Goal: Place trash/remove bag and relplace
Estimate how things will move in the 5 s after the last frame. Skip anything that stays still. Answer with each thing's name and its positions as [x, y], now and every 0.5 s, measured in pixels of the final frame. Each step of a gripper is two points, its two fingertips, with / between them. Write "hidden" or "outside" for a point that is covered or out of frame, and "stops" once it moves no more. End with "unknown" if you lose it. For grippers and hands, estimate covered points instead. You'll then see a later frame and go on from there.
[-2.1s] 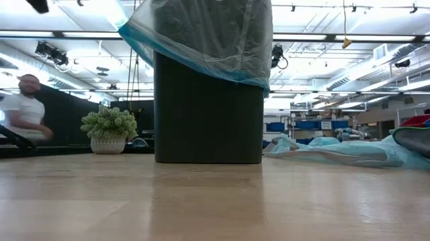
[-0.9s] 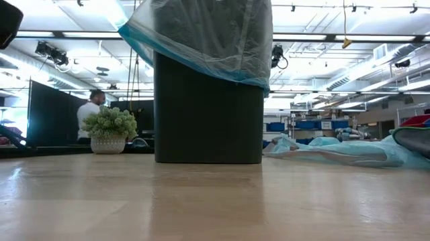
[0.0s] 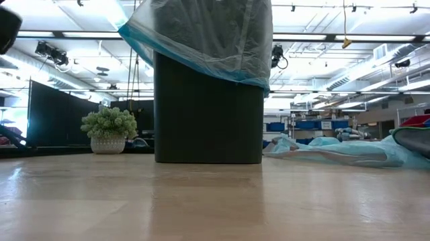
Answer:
robot's left gripper: outside outside outside outside outside outside outside outside [62, 28]/[62, 28] outside outside

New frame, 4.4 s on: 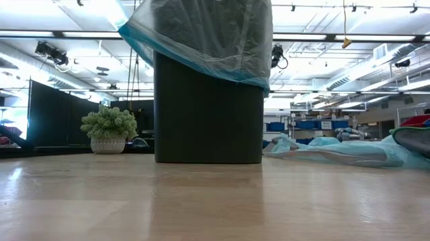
white trash bag with blue drawstring: [204, 39] [204, 39] [204, 39] [204, 39] [204, 39] [204, 39] [204, 39] [205, 38] [211, 33] [217, 28] [230, 17]
robot's left gripper: outside outside [204, 1]/outside outside outside [103, 30]/[113, 13] [114, 43]/[125, 28] [126, 39]/[135, 23] [133, 31]/[137, 24] [134, 22]/[135, 21] outside

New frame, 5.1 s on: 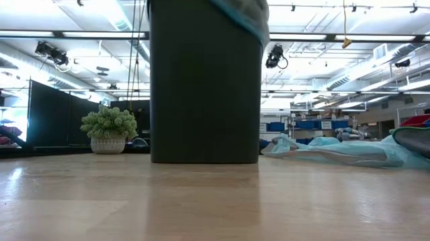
black trash bin: [205, 77] [146, 68] [155, 67] [171, 73] [185, 78] [185, 78] [185, 78] [185, 78] [184, 78] stops
white trash bag with blue drawstring: [235, 13] [202, 12] [180, 12] [211, 12] [243, 9] hidden hidden hidden hidden hidden hidden
robot's right gripper: outside outside outside outside outside outside outside outside [216, 0]/outside outside outside

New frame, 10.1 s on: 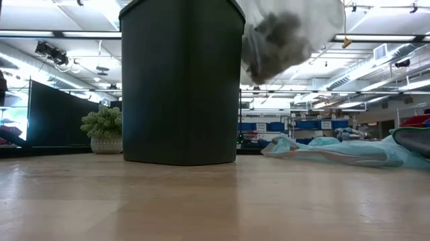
white trash bag with blue drawstring: [284, 30] [290, 64] [298, 87] [308, 104] [294, 109] [280, 114] [272, 117] [272, 117] [262, 100] [253, 78] [259, 77]
brown crumpled trash: [270, 60] [270, 104] [274, 130] [281, 143] hidden hidden hidden hidden hidden [252, 136] [254, 138]
robot's left gripper: outside outside outside [253, 13]/[255, 10] outside [214, 18]/[214, 18] [199, 39]/[200, 39] [199, 38]/[199, 38] [202, 35]/[202, 34] [213, 23]/[213, 23] [216, 17]/[217, 16]
robot's right gripper: outside outside [282, 4]/[282, 4] [285, 8]/[285, 8] [284, 28]/[284, 28] [261, 31]/[264, 39] [272, 65]/[268, 67] [275, 96]/[271, 93] [269, 55]/[269, 55] outside outside

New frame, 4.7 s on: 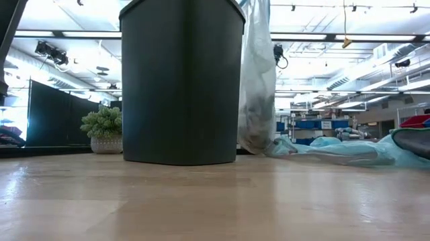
white trash bag with blue drawstring: [253, 74] [264, 79] [265, 85] [257, 87] [247, 88] [238, 98] [225, 118] [219, 128] [213, 135] [209, 140] [208, 141]
robot's left gripper: [221, 12]/[221, 11] [220, 18]/[221, 17] [252, 8]/[253, 7] [249, 15]/[254, 6] [242, 21]/[242, 21] [224, 36]/[224, 36] [187, 68]/[187, 68] [167, 69]/[170, 71] [172, 41]/[184, 43] [175, 46]/[187, 46] [183, 58]/[195, 57]
robot's right gripper: outside outside [263, 2]/[263, 2] [253, 10]/[253, 10] [253, 11]/[253, 11] [283, 39]/[285, 43] [277, 68]/[280, 71] [279, 85]/[282, 88] [294, 126]/[298, 129] [292, 138]/[297, 142] [277, 135]/[282, 140]

